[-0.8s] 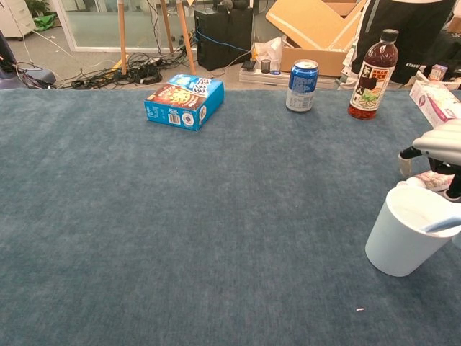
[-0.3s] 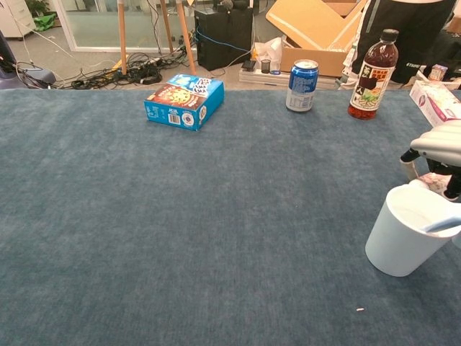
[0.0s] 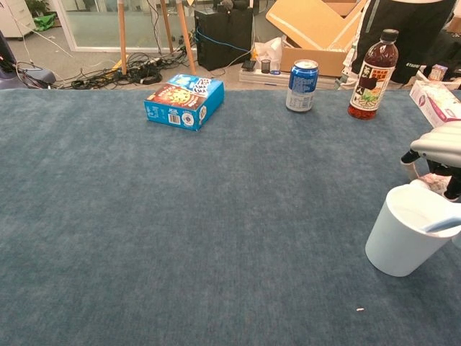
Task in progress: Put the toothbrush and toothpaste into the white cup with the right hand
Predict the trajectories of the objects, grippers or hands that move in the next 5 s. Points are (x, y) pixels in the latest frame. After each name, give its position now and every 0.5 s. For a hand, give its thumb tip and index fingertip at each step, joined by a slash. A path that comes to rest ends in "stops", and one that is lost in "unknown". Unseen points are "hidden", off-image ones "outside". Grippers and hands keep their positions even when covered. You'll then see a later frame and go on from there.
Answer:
white and pink toothpaste tube: (439, 182) (437, 178) (443, 174) (449, 158) (445, 149) (442, 142) (444, 130) (451, 119) (457, 139) (450, 164) (444, 180)
right five-fingered robot hand: (437, 194)/(416, 180) (437, 190)/(421, 173) (441, 184)/(425, 165) (447, 166)/(432, 147) (452, 150)/(439, 131) (457, 138)/(445, 120) (460, 128)/(449, 110) outside outside outside outside

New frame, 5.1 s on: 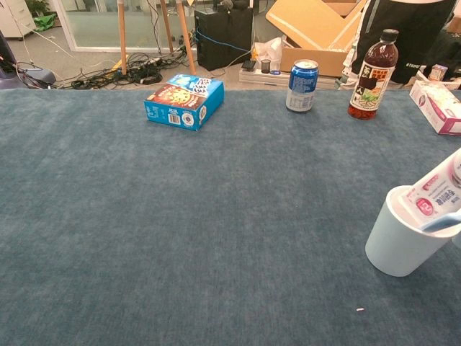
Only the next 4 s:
white and pink toothpaste tube: (443, 183) (440, 194) (437, 199) (433, 201) (431, 203) stops
right five-fingered robot hand: outside outside (460, 198)/(436, 180) (449, 205)/(427, 186) (458, 209)/(401, 181) (460, 199)/(381, 155) (460, 173)/(382, 123) (460, 169)/(419, 118) outside

